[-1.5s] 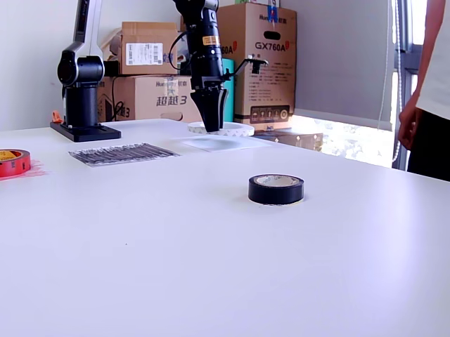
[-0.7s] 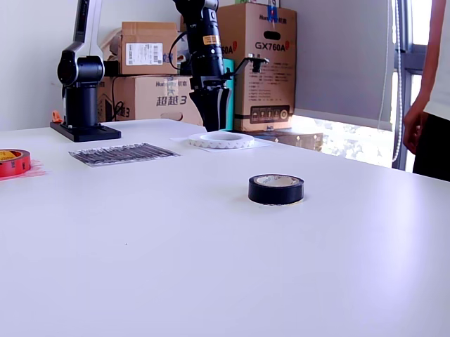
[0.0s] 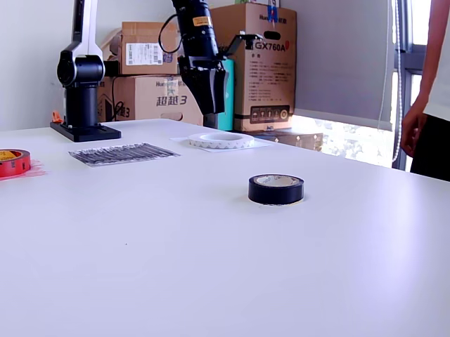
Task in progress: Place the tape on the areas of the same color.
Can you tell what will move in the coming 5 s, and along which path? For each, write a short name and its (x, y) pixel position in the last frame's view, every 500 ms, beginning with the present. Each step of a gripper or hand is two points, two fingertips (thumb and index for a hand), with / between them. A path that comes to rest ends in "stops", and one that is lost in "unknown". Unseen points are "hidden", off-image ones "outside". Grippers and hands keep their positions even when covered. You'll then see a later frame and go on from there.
black robot gripper: (209, 114)/(219, 112) (180, 83)/(199, 82) (151, 53)/(178, 52) (165, 28)/(198, 26) (187, 28)/(223, 27) (224, 82)/(259, 79) (225, 145)/(261, 140) (239, 160)/(277, 153) (237, 175)/(275, 170) (229, 193)/(268, 190) (230, 196)/(260, 193)
human hand: (401, 147)/(412, 157) (398, 147)/(409, 158) (394, 148)/(405, 158) stops

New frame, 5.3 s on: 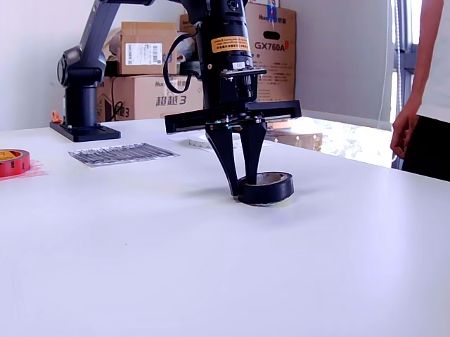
black tape roll: (266, 188) (276, 113) (223, 37) (153, 19) (125, 47) (120, 80) (117, 101) (119, 111) (122, 127) (121, 136) (122, 140)
black robot gripper: (236, 196)/(252, 194) (251, 121)/(266, 118) (197, 43)/(212, 41) (130, 22)/(142, 21) (104, 50)/(115, 49) (101, 83)/(111, 82) (99, 104)/(109, 103) (100, 114)/(110, 113) (102, 131)/(112, 130) (101, 140)/(112, 139) (102, 143)/(112, 143)
human hand: (392, 148)/(403, 158) (392, 148)/(403, 158) (392, 148)/(403, 158) (392, 148)/(403, 157) (392, 147)/(401, 156) (393, 144)/(397, 154) (376, 149)/(382, 156) (350, 158)/(362, 159) stops

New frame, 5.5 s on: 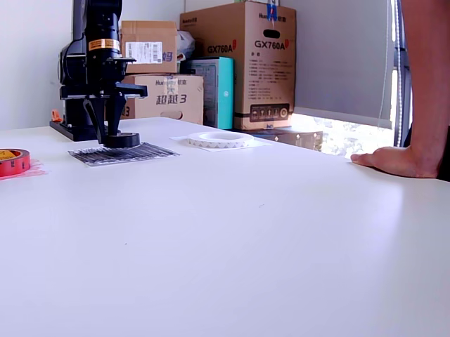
black robot gripper: (102, 144)/(112, 143) (115, 107)/(128, 108) (128, 69)/(143, 73) (141, 32)/(159, 38) outside outside outside outside (115, 2)/(130, 13) (117, 7)/(132, 18) (116, 25)/(131, 37)
human hand: (352, 158)/(361, 158) (352, 158)/(361, 158) (352, 158)/(361, 158) (352, 158)/(361, 158) (352, 158)/(361, 158) (352, 158)/(361, 158) (352, 158)/(361, 158) (349, 159)/(362, 160) (379, 107)/(394, 119) (386, 114)/(395, 124) outside

